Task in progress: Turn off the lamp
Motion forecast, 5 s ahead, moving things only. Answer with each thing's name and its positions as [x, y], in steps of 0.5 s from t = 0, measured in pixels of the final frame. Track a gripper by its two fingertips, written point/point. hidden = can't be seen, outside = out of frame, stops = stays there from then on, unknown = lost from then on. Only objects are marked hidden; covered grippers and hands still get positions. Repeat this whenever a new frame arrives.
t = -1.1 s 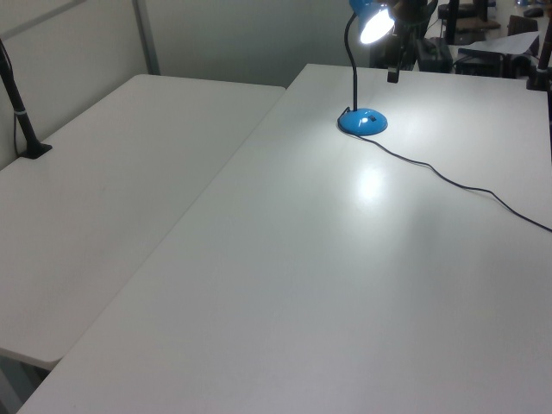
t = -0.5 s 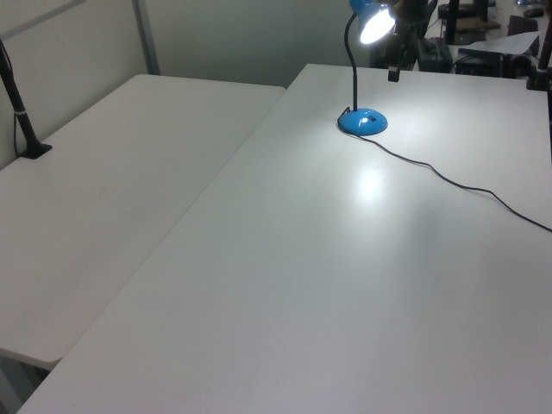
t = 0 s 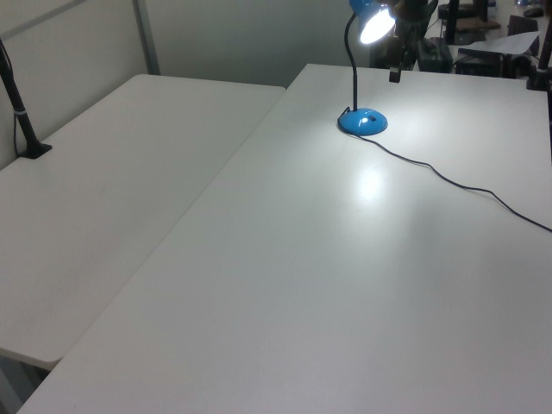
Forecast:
gripper: [406, 65]/[395, 81] [401, 76]/[400, 79] [402, 77]/[402, 77] [400, 71]/[400, 71] [386, 98]/[385, 98] [373, 118]/[372, 118] [371, 117]/[371, 117] [371, 115]/[371, 115] [373, 116]/[373, 116] [373, 117]/[373, 117] [377, 121]/[376, 121]

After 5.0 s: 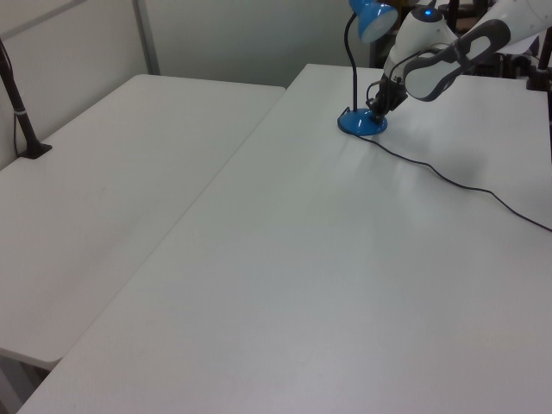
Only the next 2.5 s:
gripper: [377, 121]/[377, 121] [388, 133]/[387, 133] [386, 122]/[385, 122] [395, 101]/[395, 101] [393, 94]/[389, 101] [401, 69]/[389, 88]

